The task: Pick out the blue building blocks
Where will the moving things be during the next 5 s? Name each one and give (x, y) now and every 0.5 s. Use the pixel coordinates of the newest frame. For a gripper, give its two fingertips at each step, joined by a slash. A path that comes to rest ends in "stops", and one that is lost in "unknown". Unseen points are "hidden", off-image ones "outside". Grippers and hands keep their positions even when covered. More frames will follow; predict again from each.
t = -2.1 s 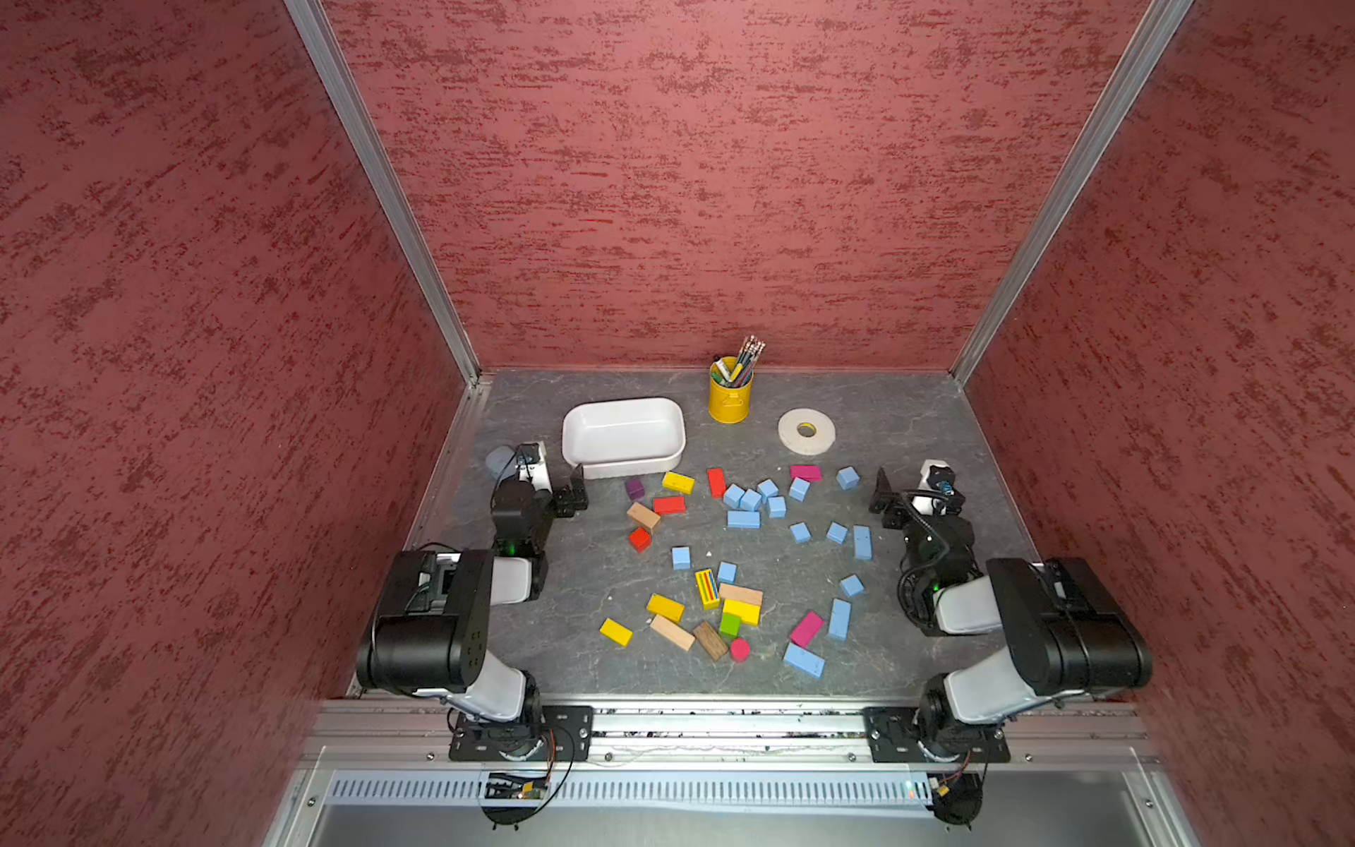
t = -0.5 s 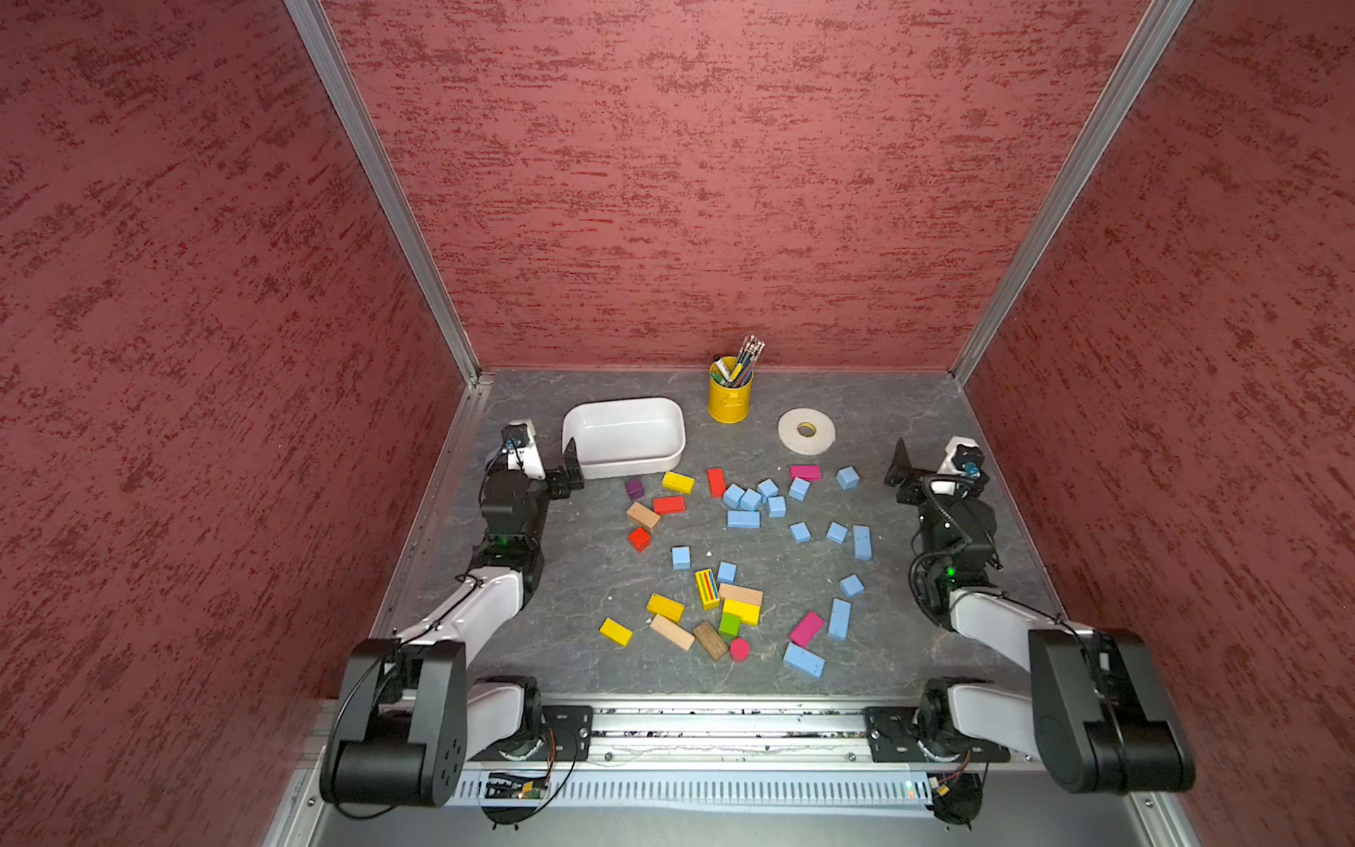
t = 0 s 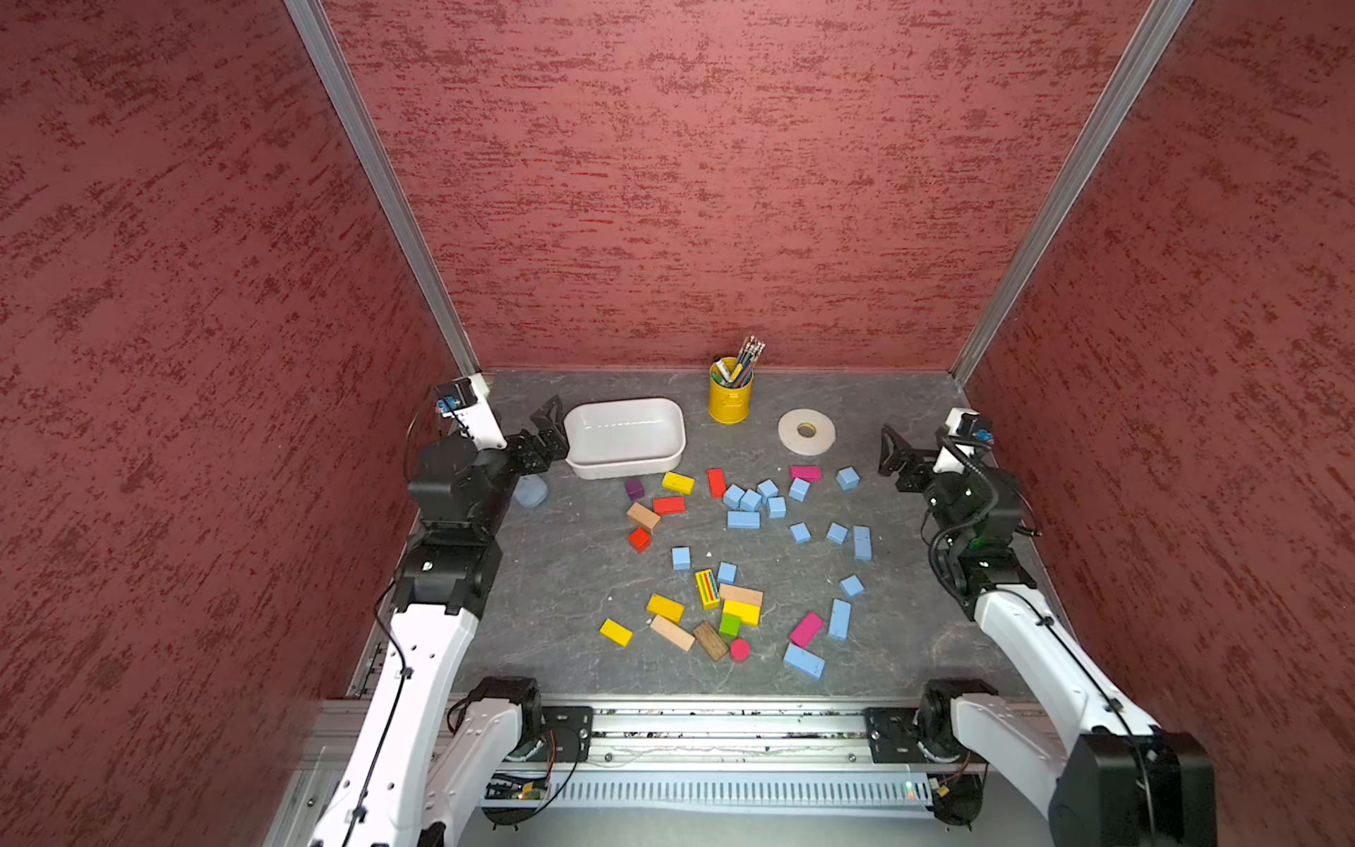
robot's left gripper: (500, 414)/(558, 402) (557, 460)/(606, 459) (611, 507)/(661, 514) (638, 542)/(691, 543) (658, 564)/(715, 562) (659, 561)/(711, 554) (663, 564)/(703, 560) (670, 563)/(696, 562) (675, 562)/(692, 562) (675, 537)/(692, 535) (644, 451)/(661, 447)
robot's right gripper: (882, 428)/(932, 431) (852, 451)/(900, 450) (814, 472)/(860, 467) (799, 481)/(845, 474) (797, 481)/(843, 474) (796, 488)/(842, 481) stops

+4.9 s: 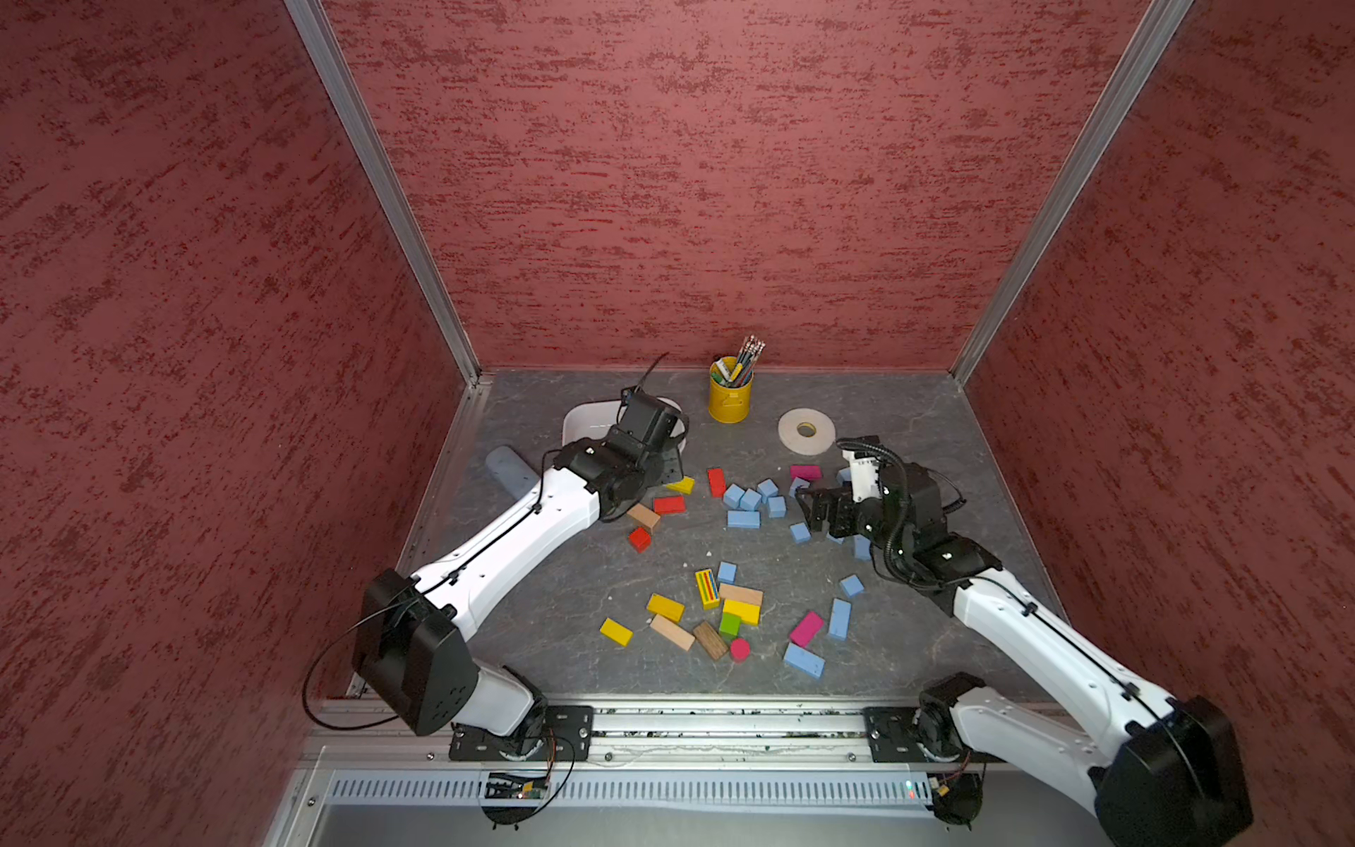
robot's left gripper: (650, 458)/(667, 455) (634, 419)/(650, 415) (648, 417)/(663, 414) (656, 419)/(670, 417) (656, 428)/(670, 426) (650, 430)/(672, 427) (639, 408)/(679, 403) (611, 405)/(666, 395) (614, 489)/(666, 483) (621, 509)/(669, 527) (615, 505)/(663, 531)
robot's right gripper: (794, 493)/(838, 485) (793, 490)/(836, 483) (798, 489)/(841, 481) (800, 495)/(844, 487) (801, 498)/(845, 490) (801, 498)/(846, 490) (805, 495)/(850, 488) (819, 488)/(868, 488) (816, 487)/(866, 487) (821, 479)/(866, 477) (839, 478)/(873, 477)

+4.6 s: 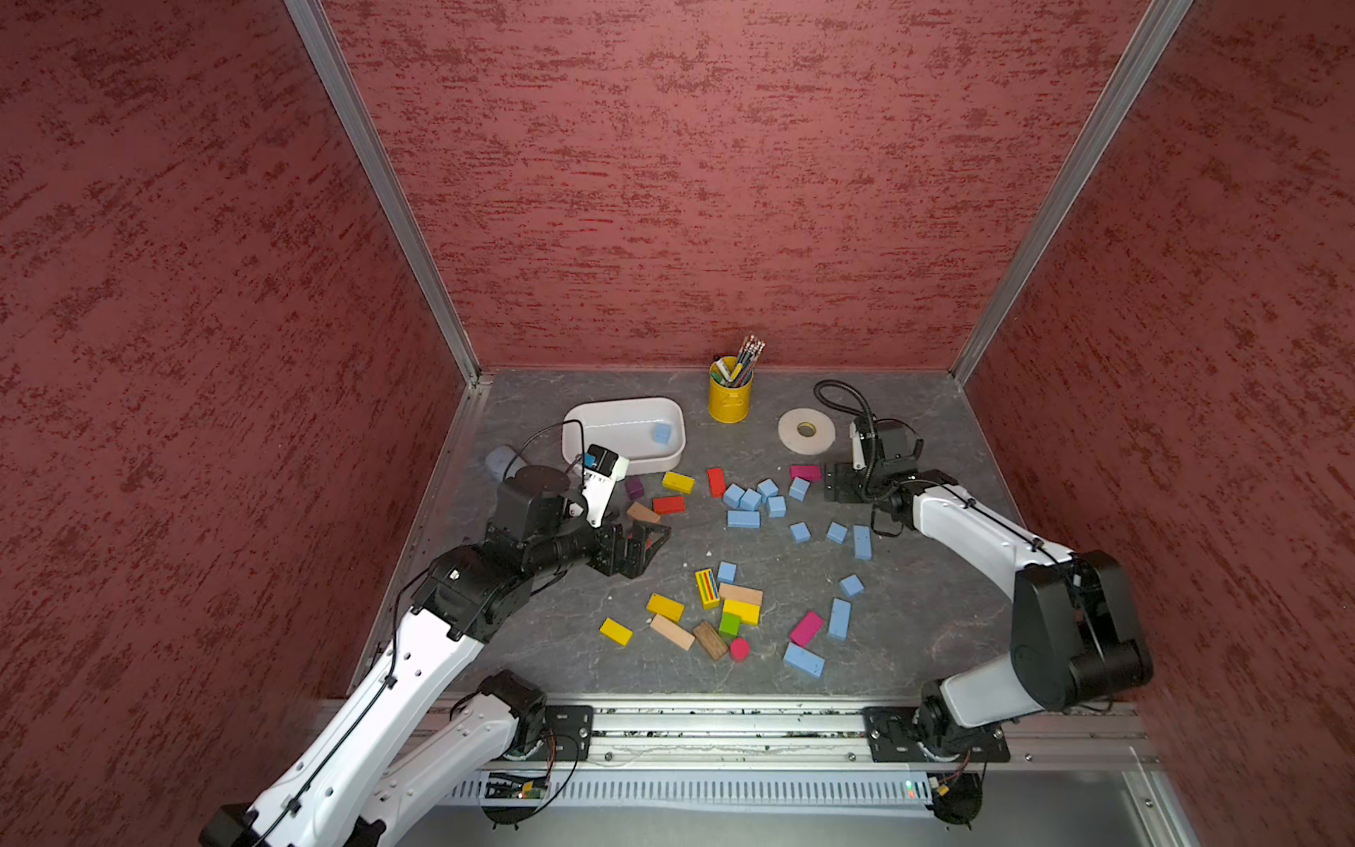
white plastic tray: (625, 436) (625, 436) (625, 436) (625, 436) (625, 436) (625, 436) (625, 436) (625, 436) (626, 436) (631, 434) (656, 447)
light blue cube: (661, 434) (661, 434) (661, 434) (661, 434) (661, 434) (661, 434) (661, 434) (661, 434) (662, 433) (665, 426) (688, 438)
light blue cube: hidden hidden hidden hidden hidden hidden (834, 443) (820, 433) (806, 440) (801, 446) (792, 453)
robot's left gripper: (621, 511)/(668, 533) (613, 504)/(661, 530) (610, 504)/(659, 529) (607, 502)/(657, 527) (598, 501)/(651, 518) (563, 489)/(609, 469) (538, 458)/(576, 426) (537, 451)/(563, 433) (559, 435)/(574, 427) (568, 439)/(572, 438) (596, 453)/(599, 452)
robot's right gripper: (826, 478)/(869, 477) (842, 476)/(872, 475) (839, 476)/(861, 475) (839, 476)/(854, 475) (840, 476)/(852, 475) (839, 460)/(851, 460) (839, 442)/(851, 442) (819, 439)/(830, 438) (809, 446)/(820, 445) (802, 452)/(814, 451) (793, 460)/(804, 459)

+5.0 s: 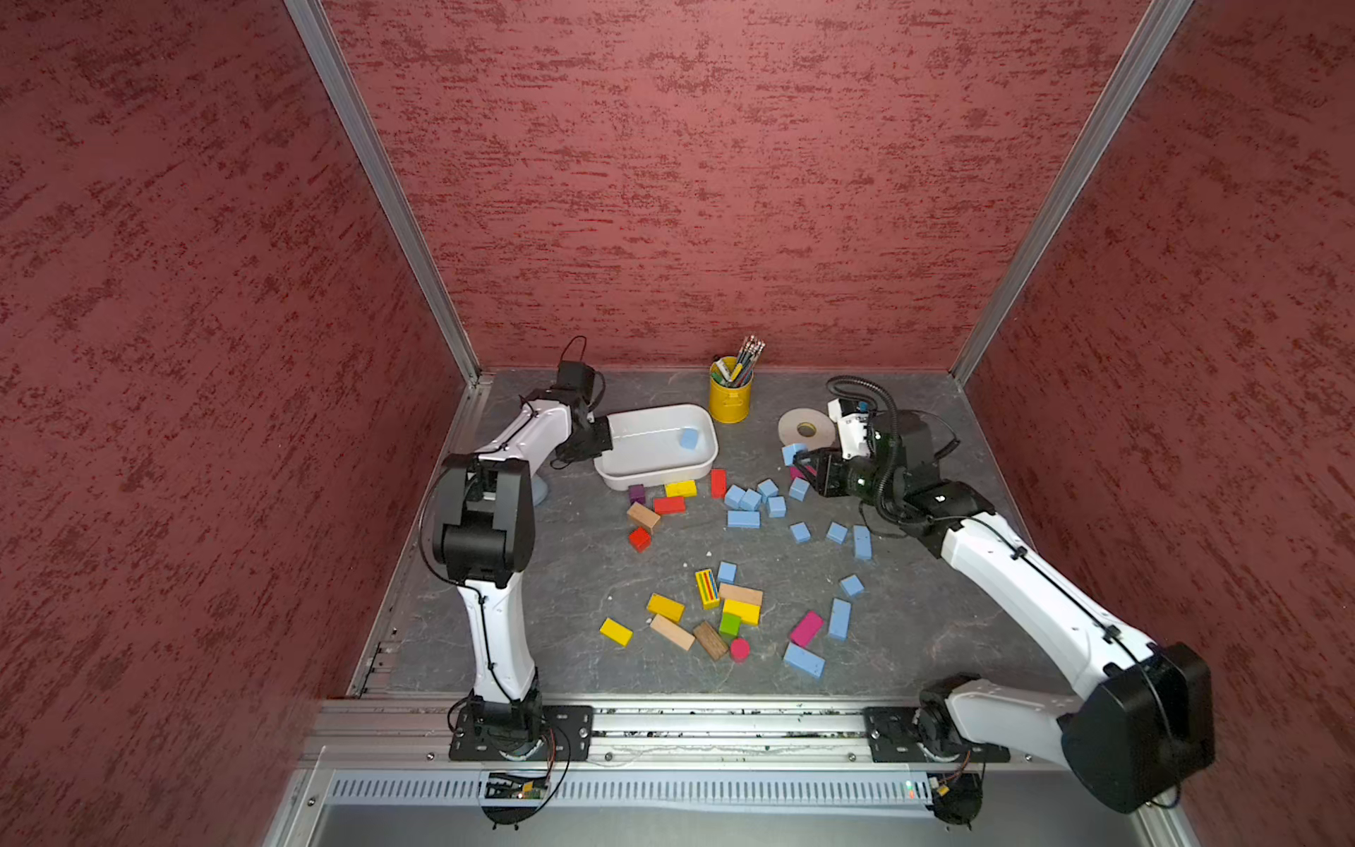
light blue cube: (688, 438) (704, 453) hidden hidden hidden hidden hidden (711, 459) stops
light blue cube: (792, 453) (759, 460) (723, 459) (692, 453) hidden hidden hidden (690, 453) stops
yellow rectangular block: (680, 489) (691, 506) stops
robot's left gripper: (596, 453)/(599, 452) (608, 472)/(621, 471) (585, 444)/(632, 434) (562, 470)/(617, 464) (575, 486)/(630, 493) (570, 484)/(625, 493) (567, 485)/(623, 494) (572, 486)/(626, 496) (576, 488)/(630, 500) stops
robot's right gripper: (793, 460)/(804, 459) (759, 473)/(770, 472) (711, 456)/(723, 455) (689, 453)/(701, 453) (689, 452)/(701, 451) (686, 451)/(701, 450) (683, 447)/(705, 445) (712, 429)/(746, 426) (759, 464)/(800, 461) (764, 486)/(800, 479) (762, 485)/(790, 479)

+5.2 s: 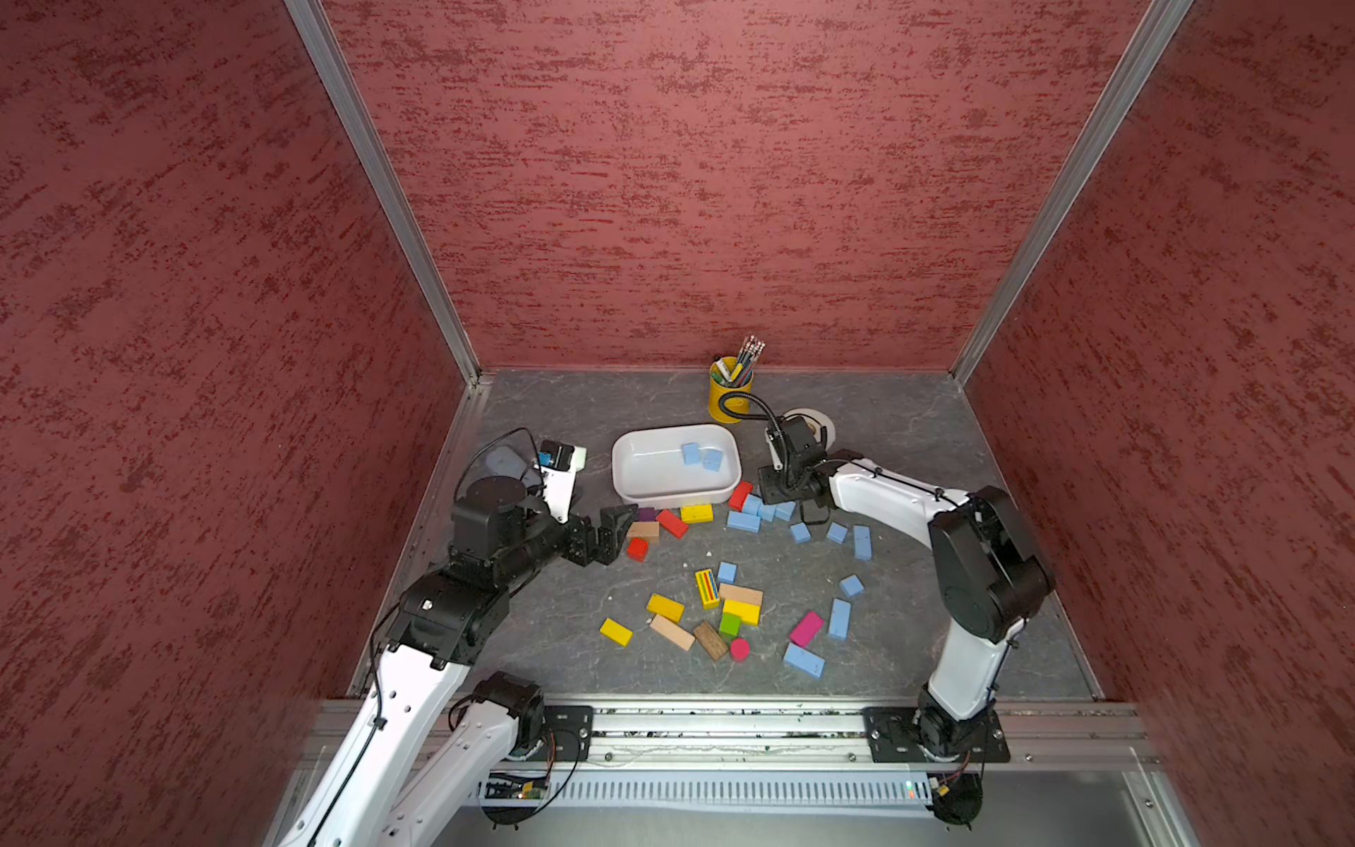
robot's right gripper: (762, 485)/(788, 479) (762, 490)/(779, 486) (763, 486)/(775, 483) (763, 470)/(776, 468) (741, 440)/(754, 439) (689, 443)/(701, 440) (670, 444)/(682, 442) (671, 451)/(683, 449) (668, 451)/(685, 447) (668, 448)/(692, 444) (693, 442)/(728, 435)

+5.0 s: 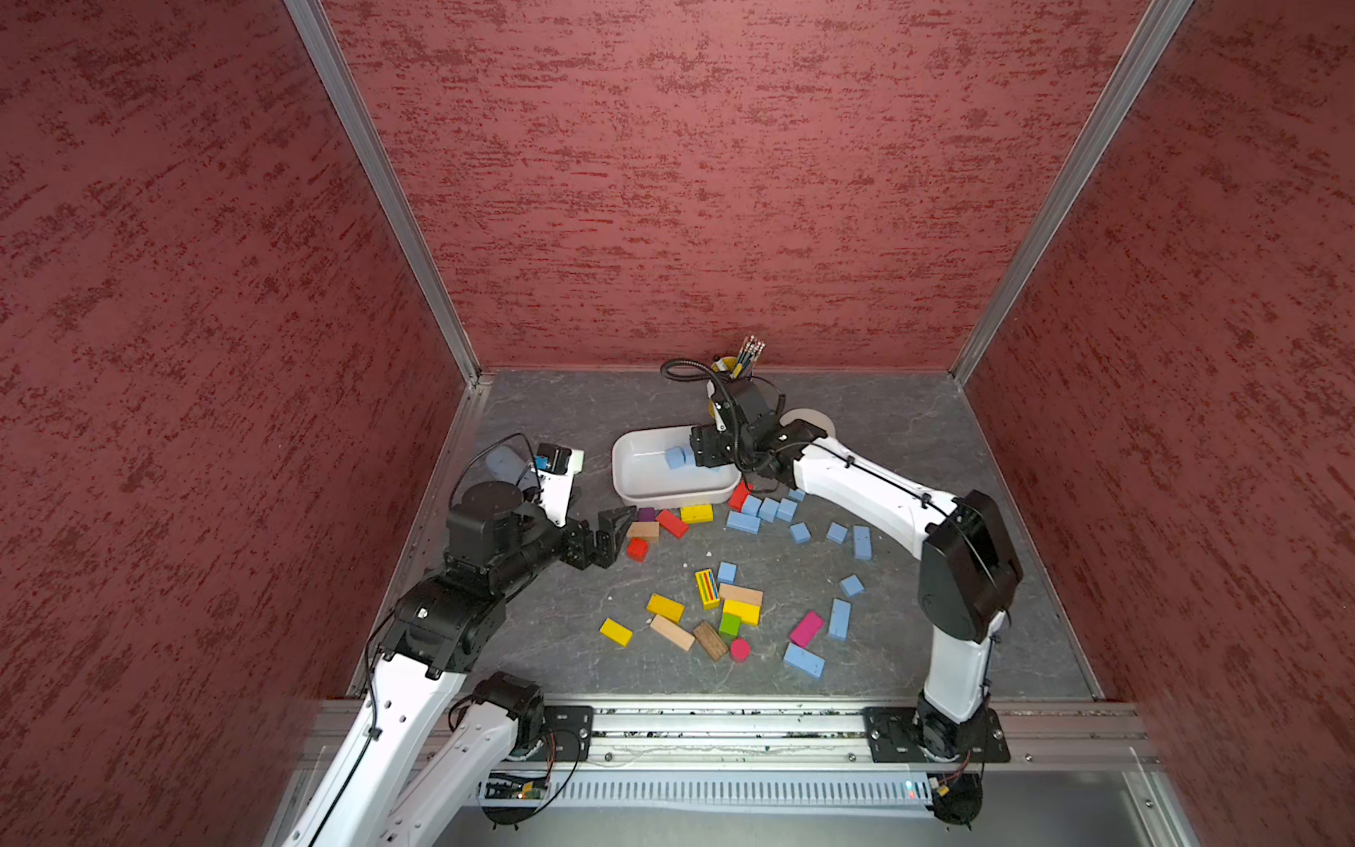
robot's right gripper: (693, 441)/(727, 434) (739, 475)/(778, 468) (758, 478)/(806, 480) (777, 466)/(823, 481) (785, 474)/(820, 492) (791, 484)/(820, 498) (792, 477)/(814, 489) (795, 484)/(810, 492) (797, 484)/(810, 491) (798, 461)/(811, 467) (768, 448)/(780, 454)

